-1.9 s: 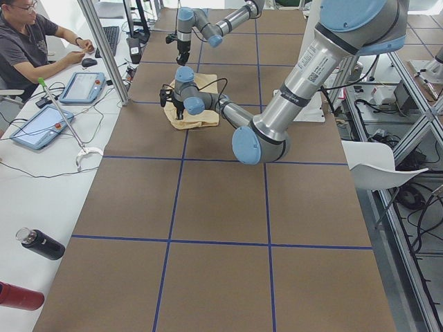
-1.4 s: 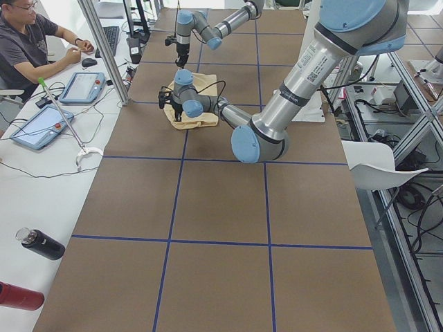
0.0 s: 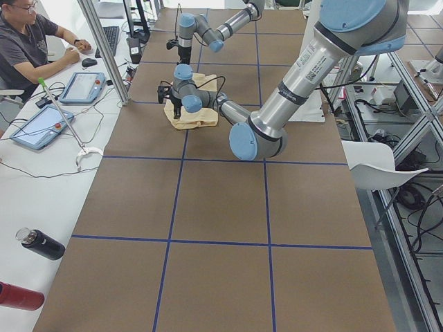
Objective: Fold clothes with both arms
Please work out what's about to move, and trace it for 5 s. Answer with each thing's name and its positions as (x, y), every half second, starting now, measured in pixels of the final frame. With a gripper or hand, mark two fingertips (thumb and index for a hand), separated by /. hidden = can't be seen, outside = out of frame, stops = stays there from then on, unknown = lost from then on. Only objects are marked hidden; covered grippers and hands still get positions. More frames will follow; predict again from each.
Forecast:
pale yellow shirt: (194, 102) (194, 102) (194, 102) (194, 102) (194, 102) (194, 102) (194, 102) (194, 102) (195, 101) (202, 98) (217, 91)
hand on the left: (73, 47)/(78, 49) (73, 47)/(78, 49) (74, 48)/(78, 50) (76, 49)/(80, 51) (79, 50)/(83, 52) (82, 51)/(85, 54) (84, 52)/(89, 53) (83, 51)/(87, 52) (79, 48)/(83, 50) stops
robot's left gripper: (176, 118)/(176, 113) (176, 120)/(176, 106) stops
robot's right gripper: (182, 77)/(185, 73) (188, 73)/(193, 68) (208, 73)/(212, 68) (215, 81)/(219, 75) (213, 80)/(217, 75) (213, 80)/(216, 76) (213, 81)/(216, 76) (213, 81)/(216, 78) (215, 79)/(215, 79) (222, 73)/(223, 72) (239, 66)/(240, 65)

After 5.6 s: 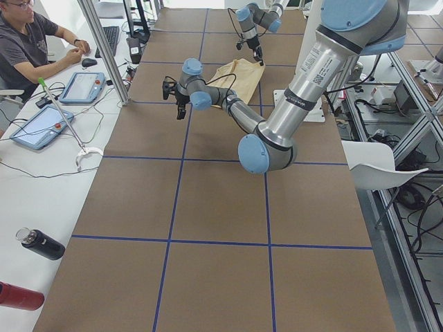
robot's left gripper: (179, 119)/(178, 105) (179, 118)/(179, 105) (190, 115)/(190, 101) (221, 108)/(219, 94) (245, 109)/(240, 96) (248, 114)/(244, 101) (246, 114)/(242, 102) (243, 113)/(239, 101) stops
robot's right gripper: (262, 66)/(262, 66) (267, 67)/(268, 65) (252, 64)/(256, 60) (230, 54)/(236, 51) (224, 53)/(231, 49) stops

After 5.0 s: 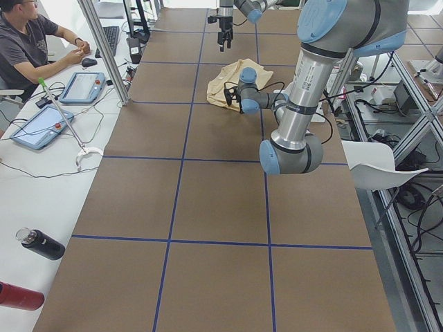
pale yellow shirt: (239, 84) (239, 84) (239, 83) (238, 84) (234, 87) (229, 90) (220, 94) (212, 98) stops
robot's left gripper: (241, 112)/(238, 103) (241, 111)/(239, 103) (241, 107)/(240, 105) (239, 104)/(239, 104) (223, 108)/(223, 108) (207, 108)/(207, 108) (189, 110)/(189, 110) (176, 110)/(176, 110) (171, 108)/(171, 107) (170, 113)/(170, 102) (178, 124)/(179, 109)
robot's right gripper: (223, 52)/(229, 49) (223, 52)/(229, 49) (223, 52)/(229, 49) (223, 52)/(229, 49) (223, 52)/(229, 49) (223, 52)/(229, 49) (223, 53)/(229, 50) (223, 54)/(229, 50) (223, 54)/(229, 51) (224, 62)/(229, 58) (228, 73)/(230, 67)

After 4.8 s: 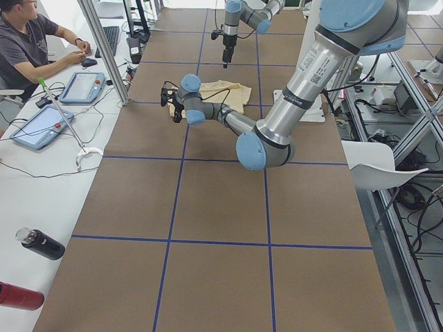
robot's left gripper: (174, 120)/(175, 105) (183, 127)/(185, 111) (187, 127)/(189, 111) (187, 126)/(189, 110) (187, 125)/(189, 109) (188, 123)/(189, 107) stops
robot's right gripper: (226, 68)/(230, 63) (231, 80)/(230, 71) (235, 86)/(231, 77) (236, 88)/(232, 78) (237, 88)/(233, 78) (236, 86)/(233, 77) (234, 83)/(230, 74) (223, 81)/(220, 72) (209, 90)/(206, 80) (204, 88)/(201, 78) (202, 85)/(199, 76)

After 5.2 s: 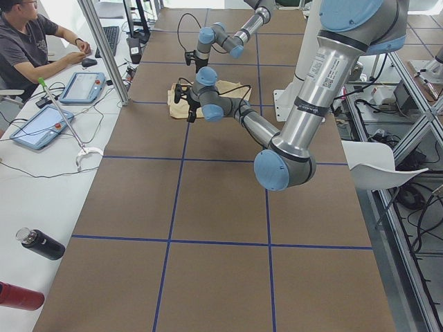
robot's left gripper: (189, 121)/(190, 105) (197, 120)/(198, 104) (224, 112)/(220, 97) (238, 112)/(233, 98) (240, 115)/(235, 101) (242, 116)/(237, 102) (243, 115)/(238, 102) (242, 112)/(239, 105) (241, 109)/(241, 108) stops
robot's right gripper: (200, 83)/(198, 74) (200, 78)/(198, 70) (202, 74)/(200, 66) (209, 69)/(208, 62) (209, 68)/(210, 62) (210, 68)/(210, 62) (210, 68)/(210, 61) (210, 67)/(210, 60) (212, 66)/(212, 60) (220, 76)/(222, 69) (228, 87)/(233, 80)

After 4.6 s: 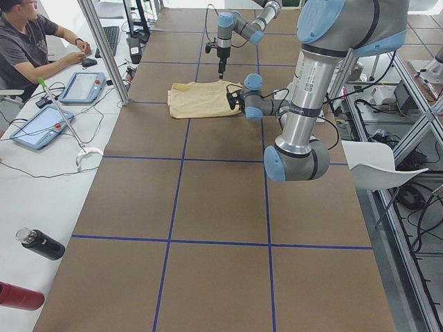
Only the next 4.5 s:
robot's right gripper: (222, 79)/(224, 72) (230, 88)/(235, 80) (235, 88)/(242, 80) (241, 91)/(247, 83) (239, 90)/(246, 83) (237, 90)/(245, 82) (237, 92)/(244, 84) stops

